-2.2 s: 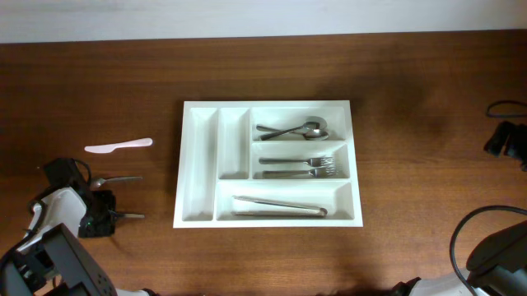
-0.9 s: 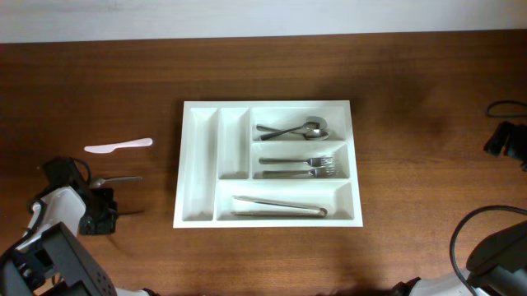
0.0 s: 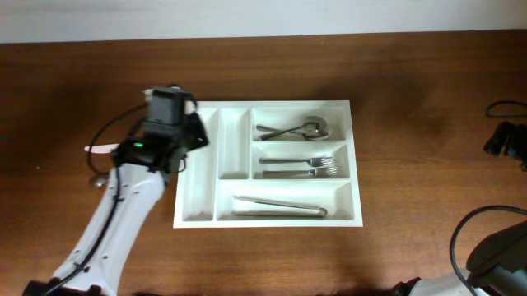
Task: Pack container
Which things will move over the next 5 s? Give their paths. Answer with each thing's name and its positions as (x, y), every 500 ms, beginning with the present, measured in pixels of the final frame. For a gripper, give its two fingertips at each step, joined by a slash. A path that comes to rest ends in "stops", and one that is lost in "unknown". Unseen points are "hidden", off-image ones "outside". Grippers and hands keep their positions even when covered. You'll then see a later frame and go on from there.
robot's left gripper: (188, 129)/(190, 128) (197, 142)/(200, 142) (160, 139)/(201, 136) (121, 178)/(139, 141) (119, 198)/(118, 159) (111, 208)/(105, 171) (108, 203)/(103, 166) (109, 203)/(103, 166) (111, 205)/(105, 169) (115, 209)/(110, 174) (115, 208)/(111, 176)

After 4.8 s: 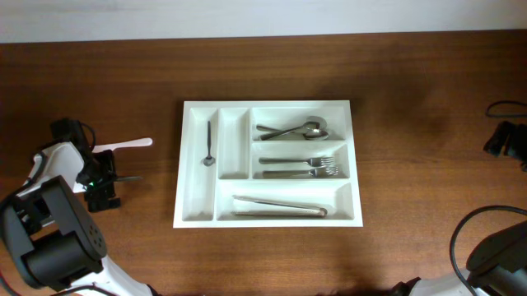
small metal teaspoon: (114, 180) (114, 180) (112, 177) (112, 174) hidden (201, 122) (201, 127) (200, 137) (198, 150) stops
robot's left gripper: (115, 209)/(111, 174) (114, 199)/(111, 180) (112, 190)/(111, 180) (108, 177)/(108, 177) (106, 156)/(106, 156) (174, 104)/(174, 104) (195, 118)/(195, 118) (199, 129)/(200, 129) (190, 130)/(215, 132) (155, 125)/(183, 95) (133, 136)/(136, 96)

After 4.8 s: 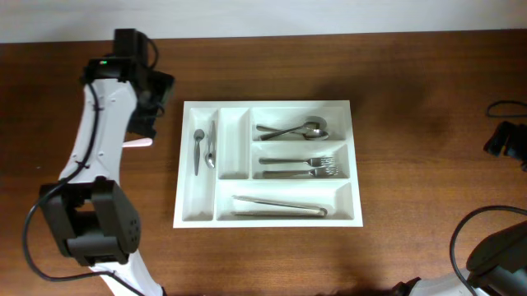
pale pink plastic knife: (119, 146) (119, 146) (119, 146) (119, 146) (119, 146) (119, 146) (119, 146) (119, 146) (119, 150) (119, 154) (112, 117)
robot's left gripper: (150, 131)/(164, 92) (116, 157)/(115, 121) (123, 167)/(124, 133) (122, 166)/(125, 133) (122, 166)/(125, 133) (121, 168)/(123, 135) (119, 168)/(122, 135) (122, 169)/(125, 136) (124, 158)/(124, 147) (124, 154)/(124, 151) (111, 119)/(112, 116)

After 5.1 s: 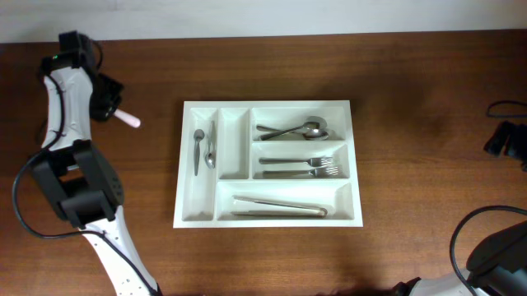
pale pink plastic knife: (110, 110) (151, 118) (192, 127) (233, 135) stops
robot's left gripper: (113, 109)/(115, 106) (206, 83)/(209, 82) (231, 111)/(234, 111) (227, 128)/(230, 128) (210, 109)/(248, 108) (211, 94)/(233, 93) (209, 86)/(209, 86) (215, 88)/(215, 88) (219, 94)/(219, 94) (221, 94)/(221, 94) (223, 97)/(223, 97)

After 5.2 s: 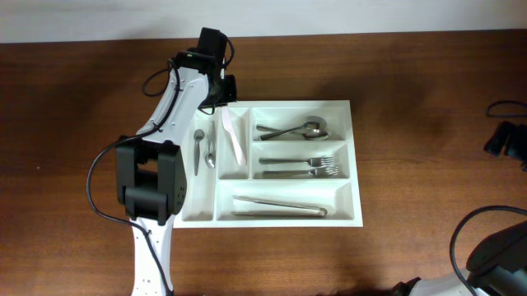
pale pink plastic knife: (233, 134) (233, 134) (233, 134) (233, 134) (234, 139) (235, 144) (236, 149) stops
robot's left gripper: (223, 98)/(223, 98) (224, 96)/(224, 96) (224, 95)/(224, 95) (224, 95)/(224, 95) (225, 97)/(225, 97) (227, 100)/(227, 100) (227, 104)/(227, 104) (213, 92)/(230, 89) (143, 67)/(182, 53) (101, 105)/(147, 86) (63, 139)/(121, 116)

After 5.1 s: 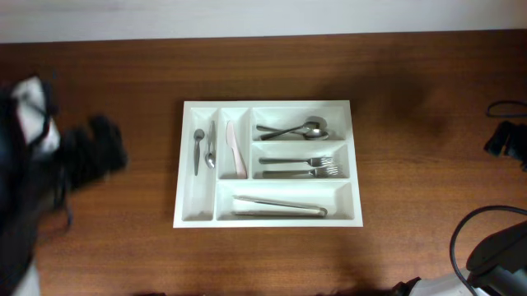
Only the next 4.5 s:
robot's left gripper: (57, 161)/(117, 137) (78, 294)/(136, 277) outside (75, 243)/(143, 240) (110, 199)/(167, 204) (121, 191)/(175, 196) (126, 191)/(176, 192) (132, 193)/(178, 193) stops

